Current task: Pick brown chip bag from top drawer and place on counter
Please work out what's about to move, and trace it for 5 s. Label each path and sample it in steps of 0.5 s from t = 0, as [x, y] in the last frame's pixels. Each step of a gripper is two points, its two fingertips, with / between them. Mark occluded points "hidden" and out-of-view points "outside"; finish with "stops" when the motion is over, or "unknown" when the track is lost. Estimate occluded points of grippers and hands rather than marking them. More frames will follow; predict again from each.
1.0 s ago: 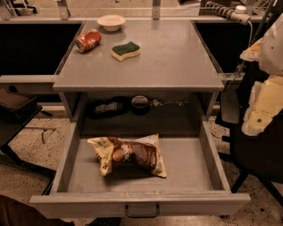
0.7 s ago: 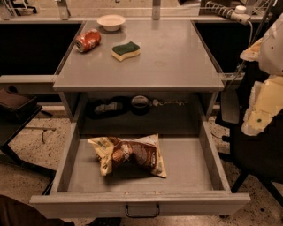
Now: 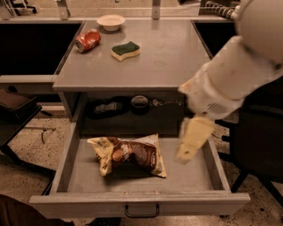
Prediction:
brown chip bag: [129, 155] [129, 155] [129, 155] [129, 155] [129, 155] [129, 157] [129, 155] [129, 139] [125, 109] [115, 85] [124, 70]
robot gripper: [182, 161]/[183, 94] [140, 173]/[147, 114] [132, 170]/[139, 118] [128, 164]/[136, 124] [128, 164]/[137, 131] [131, 169]/[139, 141] [130, 164]/[136, 149] [130, 142]/[133, 134] [126, 109]/[130, 102] [117, 82]/[120, 75] [125, 67]/[127, 61]

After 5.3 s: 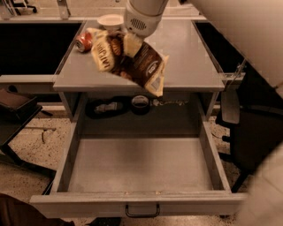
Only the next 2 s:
brown chip bag: [129, 60] [152, 59] [161, 58] stops
robot gripper: [130, 56]/[132, 51] [149, 55]/[151, 49] [158, 55]/[160, 50] [161, 56]/[162, 50] [161, 56]/[162, 51]

